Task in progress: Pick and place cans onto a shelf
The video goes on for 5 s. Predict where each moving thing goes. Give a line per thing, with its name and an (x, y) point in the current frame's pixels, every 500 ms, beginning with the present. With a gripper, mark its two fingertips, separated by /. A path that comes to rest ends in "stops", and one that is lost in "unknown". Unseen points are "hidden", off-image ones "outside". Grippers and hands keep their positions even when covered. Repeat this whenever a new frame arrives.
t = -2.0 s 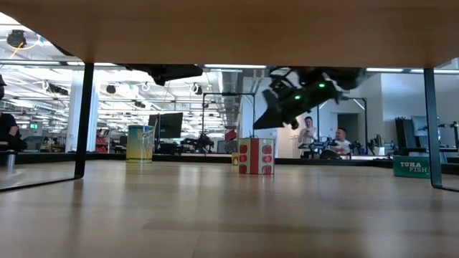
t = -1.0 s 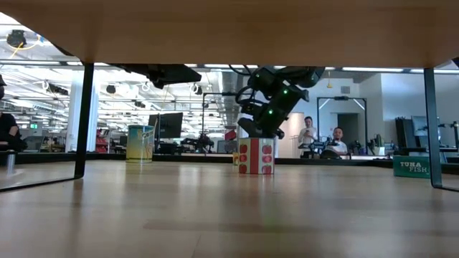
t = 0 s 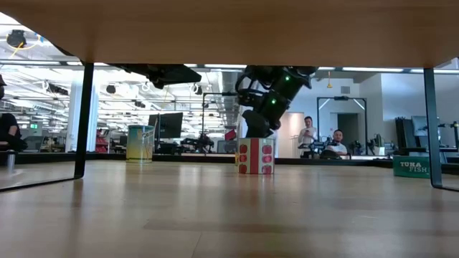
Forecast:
small yellow can: (248, 159) (248, 159) hidden hidden (248, 123) (247, 108) (245, 89) (242, 75) (238, 71) hidden hidden
left gripper: (202, 78)/(199, 76) (202, 78)/(199, 76) (202, 79)/(199, 77) (201, 81)/(199, 80) (201, 88)/(199, 91) outside outside outside outside outside outside
right gripper: (244, 152)/(252, 152) (250, 154)/(256, 153) (252, 154)/(257, 153) (252, 148)/(257, 147) (246, 118)/(252, 118) (244, 95)/(251, 97) (243, 74)/(252, 77) (243, 61)/(252, 66) outside outside outside

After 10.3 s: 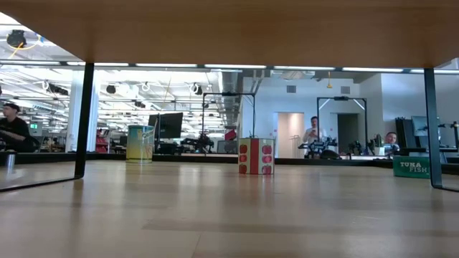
red and white tomato can: (256, 156) (256, 156) (256, 156) (256, 156) (256, 156) (256, 156) (256, 156) (257, 156) (236, 119) hidden hidden
left gripper: outside outside outside outside (203, 84)/(201, 83) (235, 100)/(228, 100) (253, 130)/(242, 128) (252, 147)/(255, 139) (235, 110)/(235, 105) outside outside
right gripper: outside outside outside (314, 80)/(317, 82) (309, 91)/(312, 93) (302, 92)/(305, 94) stops

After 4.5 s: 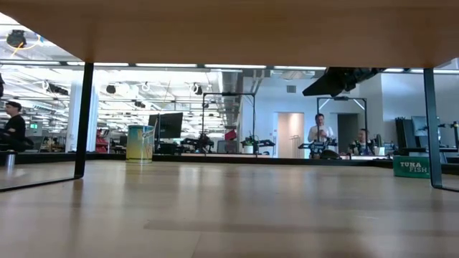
right gripper: (303, 92)/(306, 95) (303, 93)/(306, 95) (303, 93)/(306, 95) (303, 92)/(306, 95) (303, 94)/(306, 96) (304, 95)/(307, 97) (304, 95)/(307, 97) (303, 94)/(306, 96) (298, 82)/(301, 84) (306, 97)/(309, 98) (372, 141)/(375, 141)

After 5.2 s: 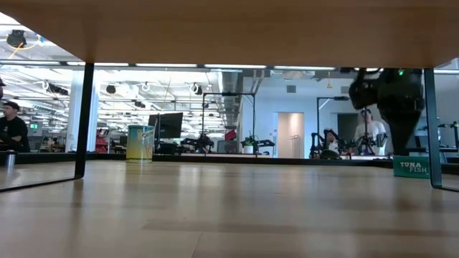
green tuna fish can: (414, 167) (366, 165) (314, 163) (314, 163) (301, 149) (288, 135) (242, 113) (212, 96) (201, 88) (197, 87) (195, 86)
left gripper: outside outside (203, 72)/(201, 71) (199, 79)/(197, 77) (199, 75)/(197, 73) (198, 71)/(196, 70) (201, 65)/(196, 64) (197, 82)/(188, 77) (194, 74)/(186, 75) (190, 71)/(185, 75) (189, 77)/(186, 79)
right gripper: (399, 158)/(402, 158) (354, 157)/(358, 156) (303, 147)/(307, 148) (330, 148)/(334, 148) (312, 138)/(315, 136) (295, 128)/(296, 124) (250, 103)/(249, 99) (220, 87)/(218, 82) (211, 77)/(213, 76) (206, 73)/(211, 75) outside

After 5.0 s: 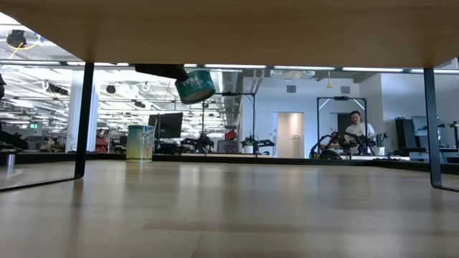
green tuna fish can: (195, 86) (191, 77) hidden hidden hidden hidden hidden hidden hidden hidden hidden
left gripper: (189, 77)/(186, 79) (181, 66)/(178, 68) outside outside outside outside outside outside outside outside outside
right gripper: outside outside (261, 77)/(264, 78) (258, 74)/(261, 75) (257, 75)/(260, 76) (257, 74)/(260, 76) (257, 73)/(260, 75) (257, 74)/(260, 75) (257, 73)/(260, 75) (257, 74)/(260, 75) (257, 67)/(260, 69)

